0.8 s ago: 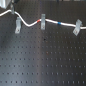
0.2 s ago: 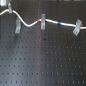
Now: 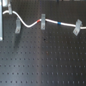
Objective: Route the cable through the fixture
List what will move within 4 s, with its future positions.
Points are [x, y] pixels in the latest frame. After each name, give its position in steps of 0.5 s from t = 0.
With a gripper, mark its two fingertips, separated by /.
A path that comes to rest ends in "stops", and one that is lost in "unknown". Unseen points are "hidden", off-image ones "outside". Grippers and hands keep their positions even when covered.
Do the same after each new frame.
robot gripper: [11, 14]/[10, 13] [12, 19]/[12, 17] [14, 21]/[14, 20] [14, 21]/[13, 20] [13, 22]/[12, 21] [14, 24]/[12, 23] [15, 24]/[13, 24] [15, 24]/[13, 24] [15, 25]/[13, 24]

